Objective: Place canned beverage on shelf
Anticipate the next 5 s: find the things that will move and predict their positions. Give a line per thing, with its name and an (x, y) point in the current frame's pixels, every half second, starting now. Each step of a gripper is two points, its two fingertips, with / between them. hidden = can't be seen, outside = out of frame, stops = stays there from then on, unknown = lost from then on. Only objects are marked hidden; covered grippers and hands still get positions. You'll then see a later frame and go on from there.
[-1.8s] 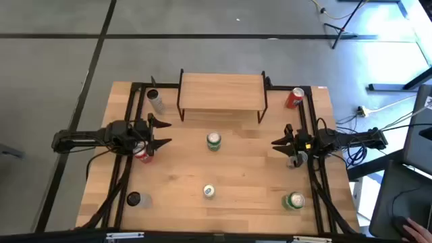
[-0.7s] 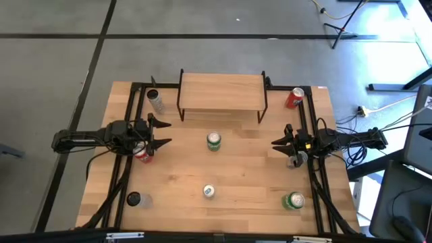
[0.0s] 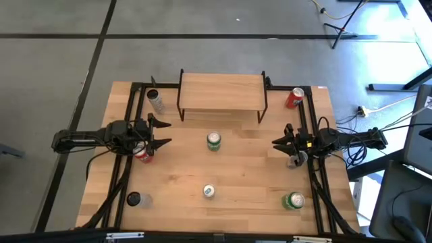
green soda can: (214, 142) (214, 142) (214, 142) (214, 142) (214, 142) (214, 142) (213, 142) (213, 139) (227, 117) (248, 88) (253, 81)
robot's left gripper: (172, 126)/(172, 140) (172, 125)/(172, 139) (163, 114)/(161, 127) (163, 114)/(162, 128) (163, 115)/(161, 128) (165, 114)/(162, 126) (179, 119)/(178, 131) (179, 118)/(178, 130) (178, 116)/(178, 128) stops
robot's right gripper: (273, 147)/(272, 143) (274, 130)/(274, 127) (262, 118)/(263, 116) (232, 127)/(235, 119) (222, 137)/(226, 122) (214, 140)/(219, 126) (211, 147)/(214, 132) (210, 145)/(213, 134) (223, 122)/(227, 111) (251, 81)/(260, 73) (249, 80)/(257, 73)

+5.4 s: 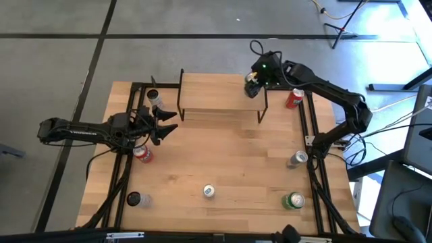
green soda can: (293, 201) (293, 201) (293, 201) (293, 201) (293, 201) (293, 201) (293, 201) (292, 201) (280, 182) (266, 147) (255, 109)
robot's left gripper: (178, 114)/(178, 125) (178, 114)/(178, 125) (177, 113)/(178, 124) (178, 116)/(178, 126) (184, 123)/(183, 134) (200, 137)/(197, 151) (202, 146)/(199, 160) (202, 146)/(198, 160) (196, 138)/(193, 151) (195, 133)/(191, 146) (196, 129)/(191, 140)
robot's right gripper: (248, 83)/(256, 77) (250, 83)/(259, 76) (255, 86)/(267, 75) (265, 135)/(272, 120) (281, 179)/(286, 161) (294, 201)/(305, 187) (291, 204)/(302, 193) (289, 208)/(299, 197) (283, 197)/(289, 186) (261, 143)/(268, 133) (255, 111)/(262, 102)

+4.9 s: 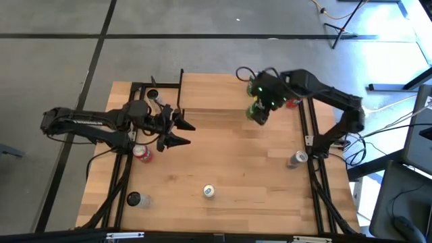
green soda can: (255, 111) (256, 100) stops
robot's right gripper: (255, 114)/(262, 105) (255, 103)/(262, 95) (254, 102)/(261, 94) (255, 100)/(261, 93) (253, 101)/(261, 90) (255, 94)/(263, 84) (276, 80)/(288, 71) (292, 89)/(306, 83) (290, 91)/(303, 86) (289, 94)/(301, 89) (288, 98)/(300, 92)

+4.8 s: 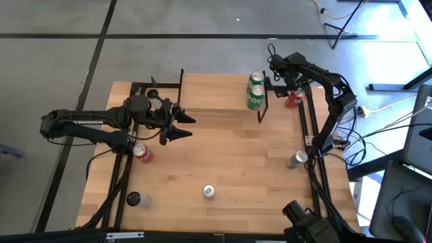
red soda can: (294, 98) (293, 99) (292, 100) (291, 101) (291, 102) (291, 102) (292, 103) (285, 115) (277, 138) (268, 144) (259, 144)
robot's left gripper: (196, 122)/(192, 133) (196, 122)/(192, 133) (196, 121)/(193, 132) (196, 120)/(193, 131) (196, 120)/(193, 131) (196, 116)/(195, 127) (195, 111)/(196, 122) stops
robot's right gripper: (289, 96)/(302, 91) (285, 99)/(297, 94) (288, 96)/(301, 91) (287, 98)/(299, 93) (284, 101)/(296, 97) (285, 99)/(294, 96) (291, 98)/(301, 95) (287, 106)/(296, 102) (283, 112)/(291, 108) (266, 134)/(277, 128) (253, 145)/(266, 140)

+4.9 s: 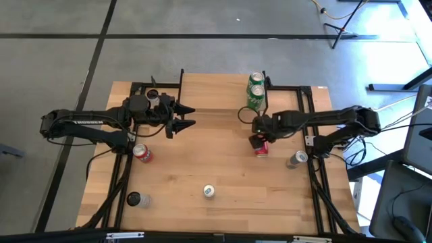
red soda can: (261, 144) (252, 144) (242, 144) (232, 143) (222, 137) (217, 135) (215, 136) (212, 130) (193, 99) (184, 79) (193, 78)
robot's left gripper: (195, 111)/(195, 122) (195, 111)/(195, 122) (196, 111)/(196, 122) (197, 118)/(198, 128) (203, 129)/(203, 142) (206, 126)/(205, 138) (210, 129)/(209, 141) (207, 127)/(206, 136) (184, 94)/(176, 101) (183, 76)/(168, 79) (191, 77)/(177, 79)
robot's right gripper: (255, 144)/(268, 139) (244, 151)/(256, 145) (244, 156)/(250, 150) (238, 154)/(244, 146) (226, 146)/(231, 136) (223, 144)/(228, 134) (222, 145)/(226, 135) (224, 146)/(229, 133) (235, 115)/(242, 95) (218, 91)/(223, 67) (207, 92)/(211, 64)

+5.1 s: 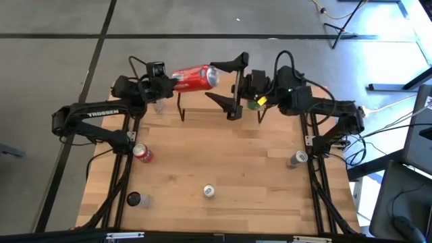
red soda can: (194, 78) (203, 81) (213, 78) (230, 74) (238, 78) (236, 82) stops
robot's left gripper: (192, 77)/(178, 79) (198, 79)/(187, 79) (201, 79)/(189, 80) (204, 94)/(200, 99) (202, 101)/(204, 108) (203, 103)/(204, 110) (203, 102)/(204, 109) (203, 102)/(204, 109) (203, 100)/(205, 107) (197, 107)/(199, 119) (160, 130)/(171, 140)
robot's right gripper: (207, 91)/(211, 63) (205, 90)/(210, 67) (206, 90)/(210, 72) (229, 75)/(236, 61) (232, 77)/(238, 66) (230, 83)/(235, 74) (231, 79)/(239, 71) (230, 81)/(238, 74) (229, 81)/(240, 72) (231, 90)/(238, 76) (244, 129)/(245, 111)

